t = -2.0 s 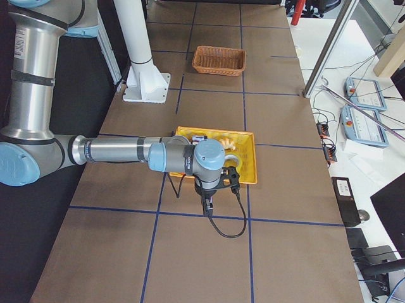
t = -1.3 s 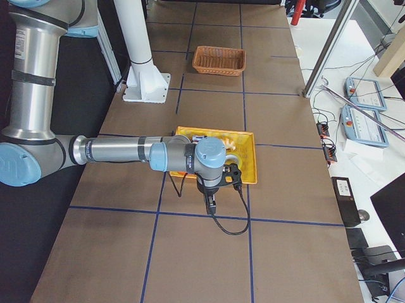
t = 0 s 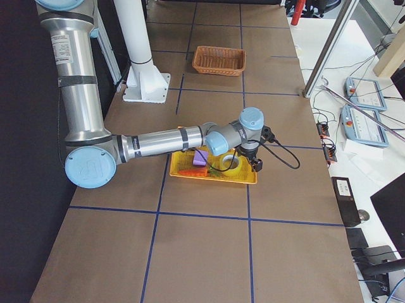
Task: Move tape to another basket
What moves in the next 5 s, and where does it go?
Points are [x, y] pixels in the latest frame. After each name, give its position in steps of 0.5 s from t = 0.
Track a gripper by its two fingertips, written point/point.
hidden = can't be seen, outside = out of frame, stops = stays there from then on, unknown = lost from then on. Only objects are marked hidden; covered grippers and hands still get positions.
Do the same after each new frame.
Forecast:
yellow tape roll: [231, 164] [231, 164] [231, 164] [232, 163] [233, 162] [234, 161] [237, 148] [240, 126] [243, 105] [236, 92] [224, 81]
robot's left gripper: outside outside outside outside outside outside outside outside outside/[230, 4] [230, 15]/[227, 15] [225, 23]/[224, 19]
robot's right gripper: [240, 156]/[252, 170] [237, 155]/[248, 168] [233, 160]/[243, 173] [230, 163]/[240, 176] [232, 169]/[235, 172] [237, 167]/[239, 170] [246, 153]/[247, 157] [250, 132]/[250, 136] [245, 114]/[245, 118] [236, 101]/[237, 104] [227, 89]/[227, 93]

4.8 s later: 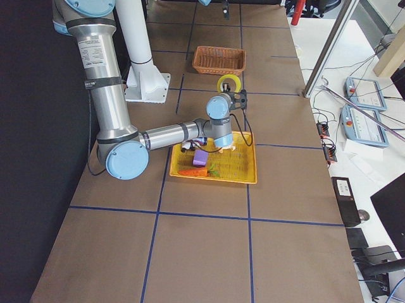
yellow tape roll: [229, 85] [216, 72] [203, 59] [196, 51] [191, 45] [187, 40] [184, 38] stops
robot's left gripper: [227, 21]/[226, 19] [219, 24]/[219, 17] [204, 27]/[204, 14] [194, 28]/[195, 12] [189, 30]/[191, 13] [187, 31]/[189, 15] [188, 35]/[190, 18] [185, 37]/[188, 21] [185, 39]/[187, 23] [185, 39]/[187, 24] [185, 36]/[186, 30]
robot's right gripper: [230, 93]/[230, 97] [219, 82]/[220, 85] [205, 66]/[205, 70] [193, 52]/[193, 55] [189, 45]/[189, 48] [186, 44]/[187, 47] stops

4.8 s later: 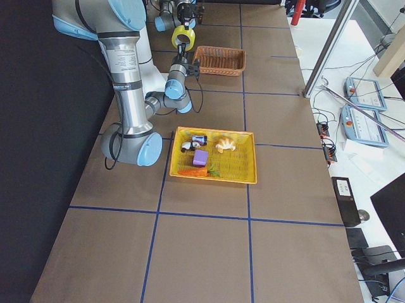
yellow tape roll: [184, 39] [184, 38] [184, 37] [190, 35] [195, 34] [201, 34] [210, 43] [217, 50] [218, 52] [220, 56] [220, 61]
robot's left gripper: [185, 38]/[186, 27] [185, 35]/[186, 31] [185, 33]/[186, 30] [186, 31]/[186, 27] [194, 28]/[194, 24] [205, 33]/[205, 30] [210, 47]/[211, 45] [219, 52]/[220, 52] [223, 53]/[223, 54] [220, 60]/[219, 62] [219, 57]/[217, 62]
robot's right gripper: [184, 44]/[185, 47] [185, 44]/[185, 47] [184, 40]/[185, 53] [184, 39]/[186, 54] [188, 42]/[189, 57] [200, 49]/[201, 67] [217, 61]/[214, 79] [225, 81]/[223, 97] [229, 102]/[229, 117] [225, 116]/[230, 131] [223, 119]/[228, 134]

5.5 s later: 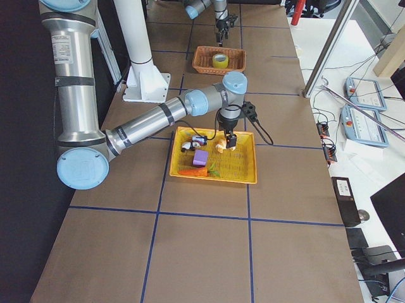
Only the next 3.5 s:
robot's left gripper: [226, 39]/[221, 46] [235, 13]/[228, 19] outside outside stops
robot's right gripper: [221, 132]/[228, 148] [215, 158]/[223, 177] [208, 183]/[213, 204] [202, 188]/[206, 210] stops

